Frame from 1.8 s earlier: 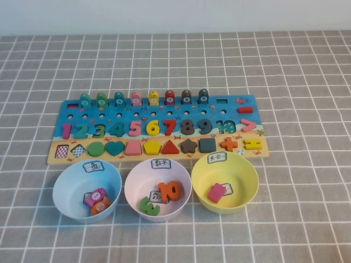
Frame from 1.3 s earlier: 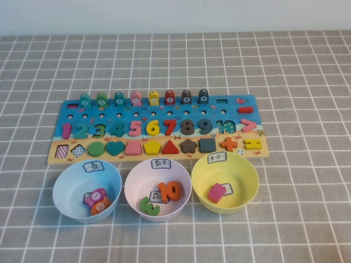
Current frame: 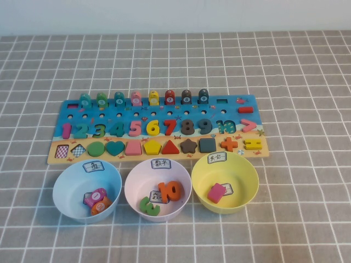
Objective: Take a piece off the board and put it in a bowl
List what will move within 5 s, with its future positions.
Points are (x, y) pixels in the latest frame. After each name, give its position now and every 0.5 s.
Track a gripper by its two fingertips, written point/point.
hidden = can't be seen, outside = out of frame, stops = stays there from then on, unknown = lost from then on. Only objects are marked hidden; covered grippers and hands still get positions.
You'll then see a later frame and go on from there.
robot's right gripper: outside outside (297, 160)/(297, 160) (266, 141)/(266, 141) (259, 133)/(257, 125) (265, 142)/(259, 125) (256, 139)/(250, 123) (261, 141)/(255, 126) (256, 147)/(250, 132) (256, 150)/(250, 134) (256, 155)/(249, 140)

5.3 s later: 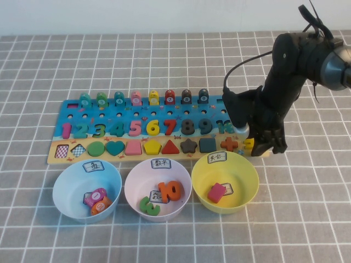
yellow equals sign piece: (253, 144) (253, 144) (259, 132) (261, 127) (251, 147) (241, 167) (236, 187) (231, 196) stops
robot's right gripper: (255, 153)/(249, 139) (253, 148)/(249, 141) (259, 136)/(256, 129) (259, 129)/(259, 121) (226, 126)/(236, 122) (209, 149)/(220, 145) (233, 188)/(243, 184) (227, 193)/(236, 190) (216, 183)/(237, 176) (238, 151)/(239, 151) (301, 163)/(301, 163)

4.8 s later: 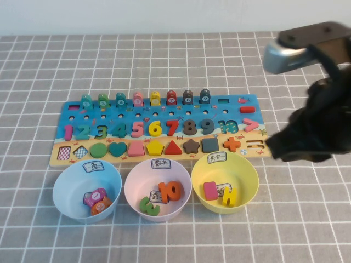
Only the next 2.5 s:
robot's right gripper: (284, 154)/(285, 154) (282, 172)/(282, 172) (349, 155)/(349, 155) outside outside outside

